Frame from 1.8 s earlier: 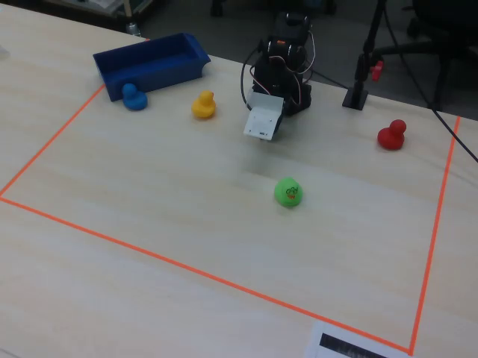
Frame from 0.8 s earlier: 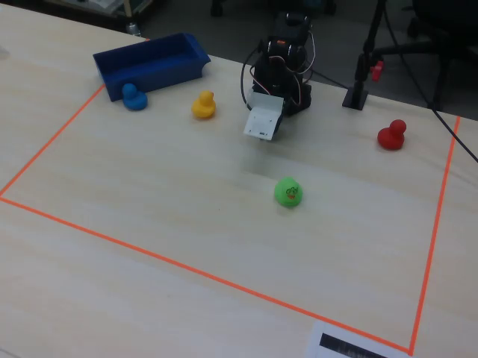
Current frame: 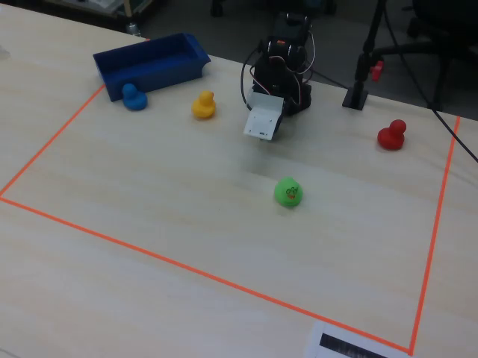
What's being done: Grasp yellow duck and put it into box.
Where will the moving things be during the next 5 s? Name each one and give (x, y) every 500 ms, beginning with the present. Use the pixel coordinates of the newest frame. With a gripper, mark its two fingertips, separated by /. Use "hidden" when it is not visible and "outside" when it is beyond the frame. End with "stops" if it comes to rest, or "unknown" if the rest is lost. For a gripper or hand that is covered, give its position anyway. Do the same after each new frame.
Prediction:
robot gripper: (261, 139)/(267, 140) (261, 139)/(267, 140) (261, 139)/(267, 140) (261, 139)/(267, 140) (258, 139)/(264, 141) (232, 138)/(238, 139) (196, 104)/(205, 113) (183, 67)/(187, 84) (192, 75)/(187, 92) (202, 88)/(196, 105) (200, 88)/(195, 103)

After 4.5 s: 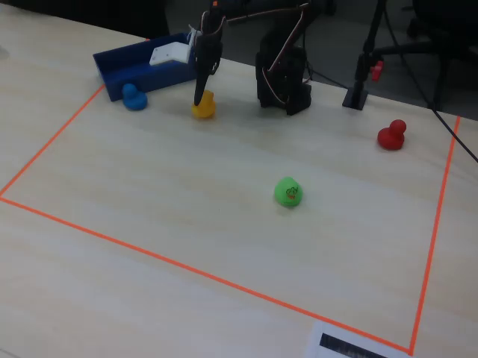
yellow rubber duck: (204, 106) (200, 100) (196, 93) (181, 75) (153, 48) (144, 51) (136, 53) (129, 59) (126, 67) stops
robot gripper: (202, 88)/(196, 105) (200, 88)/(195, 103) (198, 88)/(193, 100) (181, 74)/(178, 83) (148, 45)/(147, 53) (141, 49)/(138, 56) (134, 52)/(129, 59) (130, 53)/(118, 58) (130, 50)/(105, 53) (129, 34)/(112, 38) (201, 83)/(200, 87)

